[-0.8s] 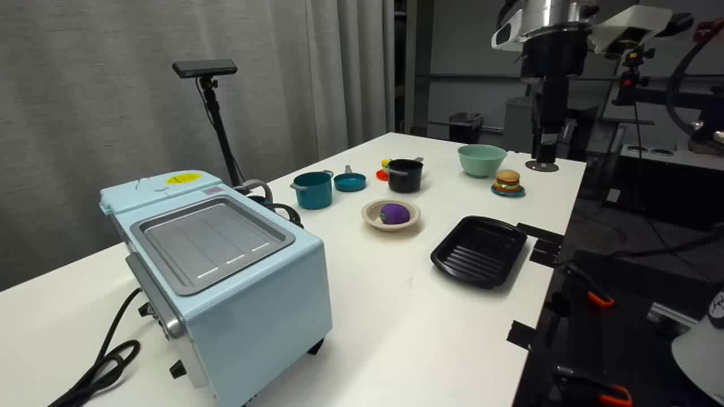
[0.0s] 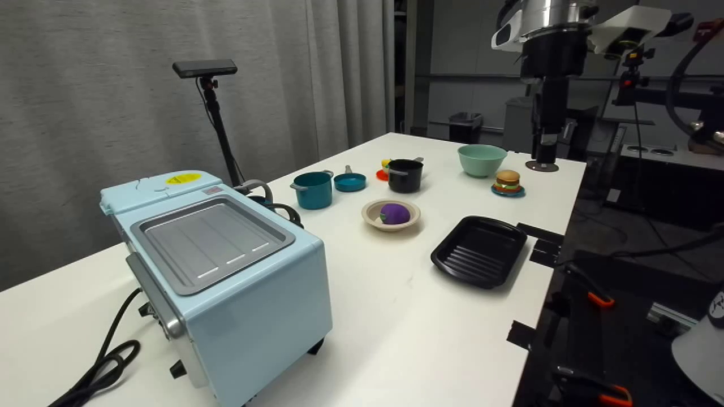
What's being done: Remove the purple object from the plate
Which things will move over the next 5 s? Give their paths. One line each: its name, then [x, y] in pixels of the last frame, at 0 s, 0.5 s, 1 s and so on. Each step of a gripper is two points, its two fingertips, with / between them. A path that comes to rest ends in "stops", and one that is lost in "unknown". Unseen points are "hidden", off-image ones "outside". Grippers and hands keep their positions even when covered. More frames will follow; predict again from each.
gripper: [539, 158]/[544, 162] [539, 158]/[544, 162] [534, 111]/[538, 109] [521, 47]/[520, 42] [518, 50]/[516, 46] [457, 90]/[446, 93] [437, 123]/[420, 128] [435, 127]/[418, 131] [415, 165]/[399, 172] [413, 192]/[396, 201] [408, 202]/[390, 211]

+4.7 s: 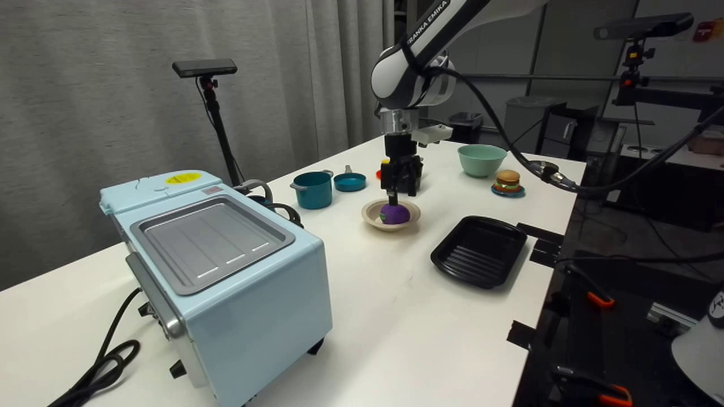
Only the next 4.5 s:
purple plush eggplant: [395, 214] [388, 206] [380, 198] [382, 185] [402, 164] [428, 173] [439, 186] [442, 194] stops
gripper: [412, 195]/[396, 205] [404, 211]/[389, 219] [389, 222]/[382, 226] [378, 188]/[374, 190] [405, 171]/[401, 173] [431, 181]/[428, 183] [444, 193]/[440, 195] [452, 191]/[443, 198] [448, 178]/[432, 189] [445, 168]/[429, 178]

